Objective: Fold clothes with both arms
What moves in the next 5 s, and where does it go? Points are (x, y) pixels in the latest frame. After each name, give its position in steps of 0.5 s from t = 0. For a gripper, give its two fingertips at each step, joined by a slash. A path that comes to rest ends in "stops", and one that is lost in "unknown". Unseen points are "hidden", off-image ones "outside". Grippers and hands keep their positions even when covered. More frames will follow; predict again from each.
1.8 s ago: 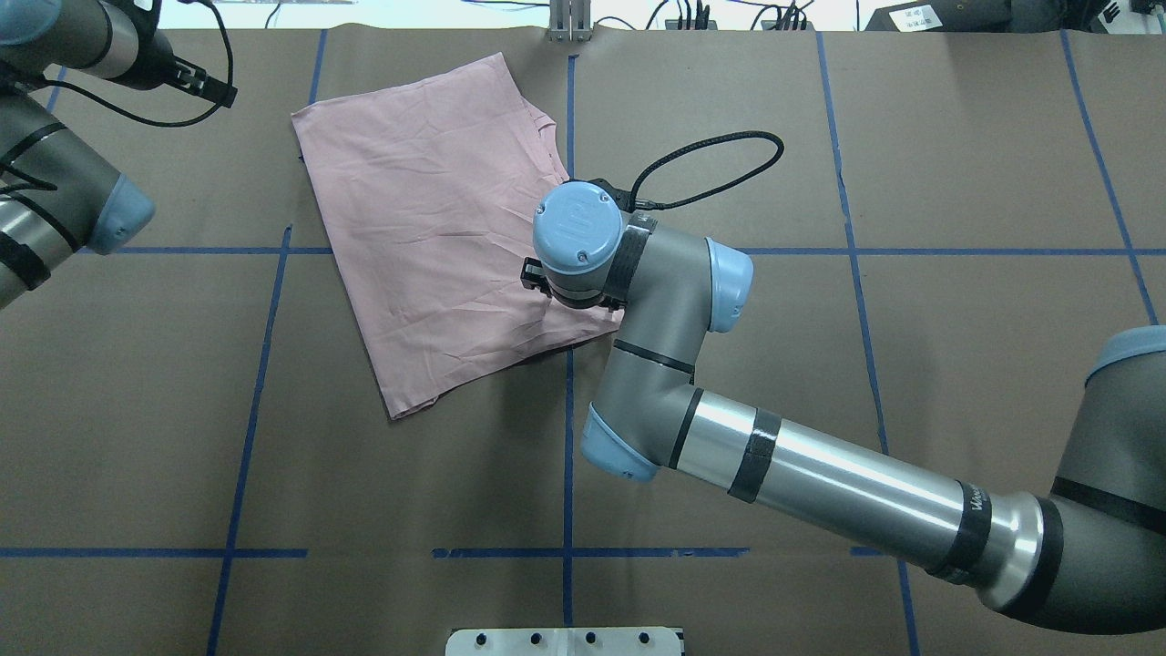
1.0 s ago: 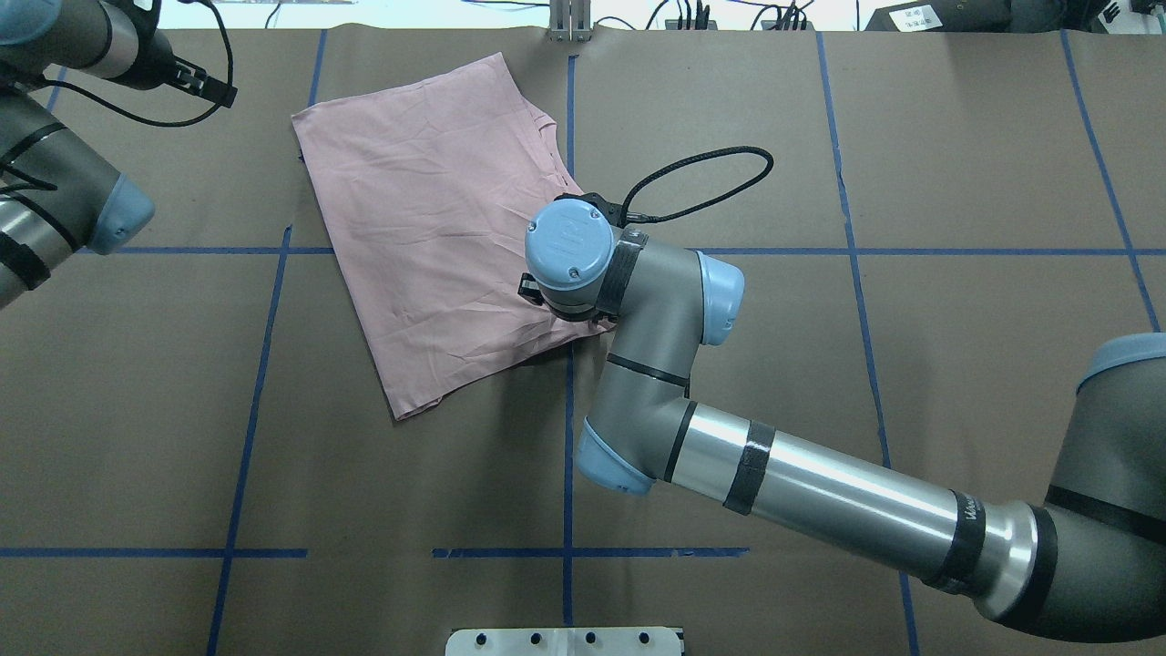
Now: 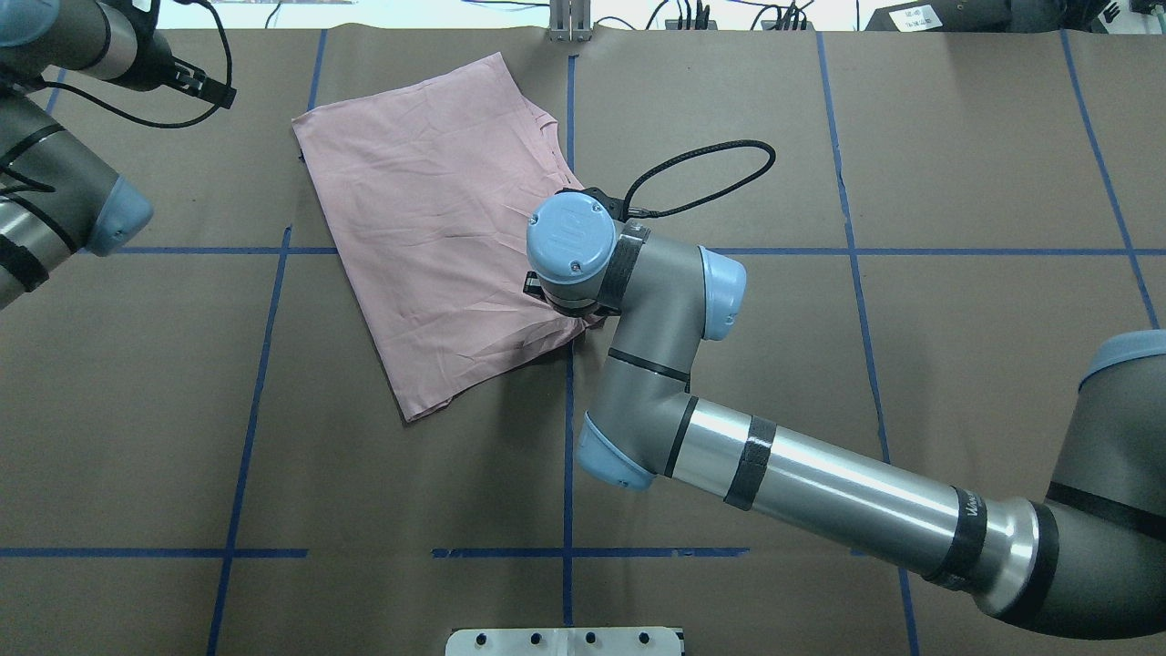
pink shirt: (452, 231) (477, 259) (503, 286) (528, 313) (537, 335) (543, 350) stops
robot's left gripper: (172, 67)/(232, 98) (179, 71)/(238, 100) (195, 80)/(254, 105) (217, 93)/(276, 113) (297, 189)/(359, 196) (362, 375)/(422, 361) (412, 496)/(450, 477) (420, 537)/(453, 521) (426, 550)/(456, 536) stops
robot's right gripper: (572, 307)/(582, 309) (573, 303)/(575, 304) (628, 324)/(631, 325) (642, 394)/(645, 395) (634, 444)/(637, 446) (630, 457)/(632, 459) stops

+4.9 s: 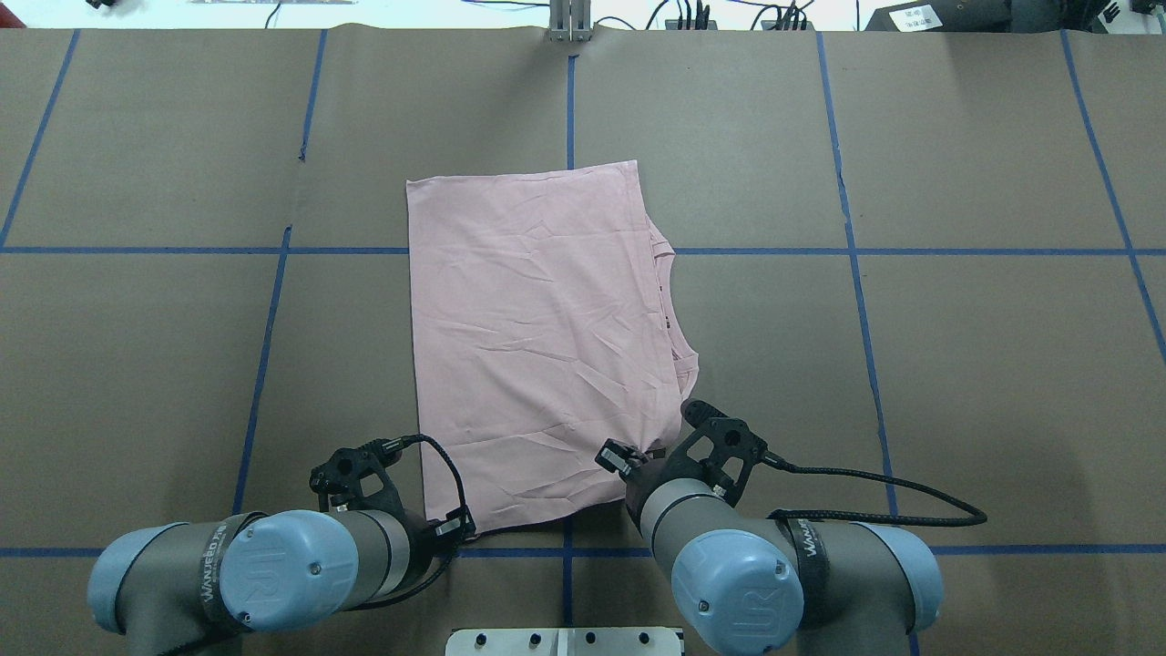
pink shirt: (543, 350) (543, 350) (543, 350) (548, 357) (557, 370) (567, 384) (576, 399) (573, 371) (571, 351) (570, 337) (570, 337)
robot's left gripper: (429, 544)/(460, 530) (426, 539)/(457, 525) (426, 534)/(454, 522) (435, 530)/(446, 525) (443, 523)/(443, 523) (430, 500)/(431, 500) (429, 486)/(430, 486) (434, 418)/(435, 418) (437, 315)/(438, 315) (391, 211)/(411, 212) (354, 198)/(421, 208)
robot's right gripper: (630, 455)/(632, 456) (630, 455)/(633, 456) (631, 455)/(633, 456) (631, 455)/(633, 456) (636, 456)/(638, 457) (653, 468)/(656, 470) (672, 492)/(675, 494) (655, 435)/(658, 436) (638, 319)/(640, 320) (612, 214)/(647, 227) (631, 177)/(695, 193)

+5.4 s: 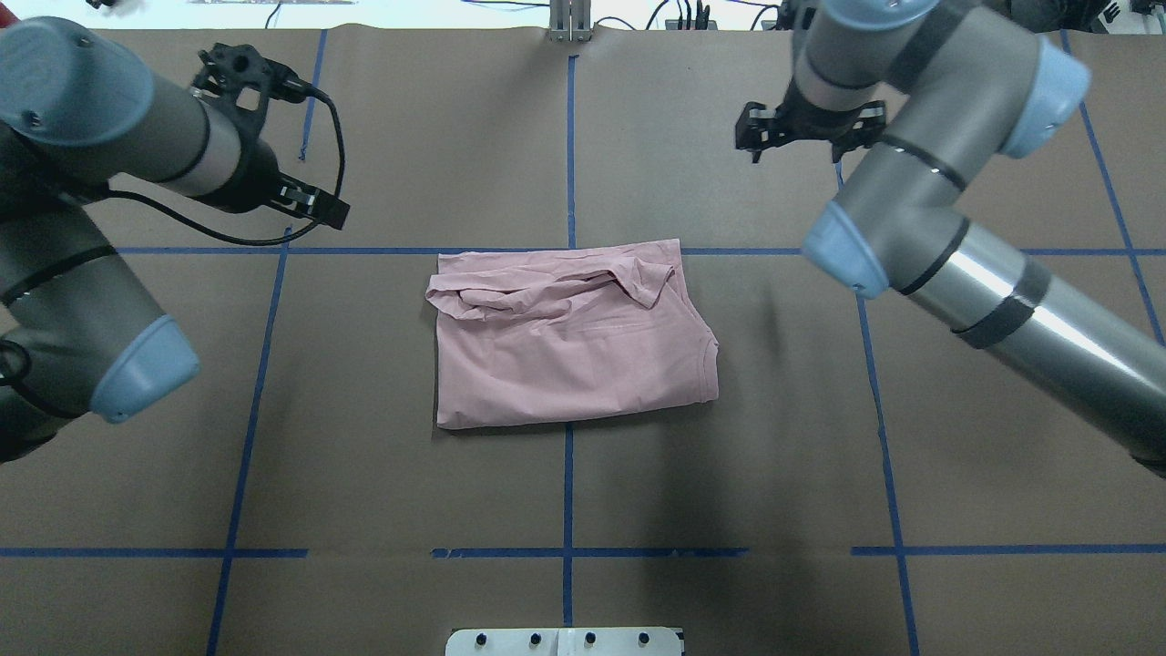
robot's left gripper: (262, 190)/(331, 217) outside/(49, 168) outside outside outside outside outside outside stops
robot's right gripper: (769, 156)/(841, 154) (1070, 145)/(1144, 119) outside outside stops

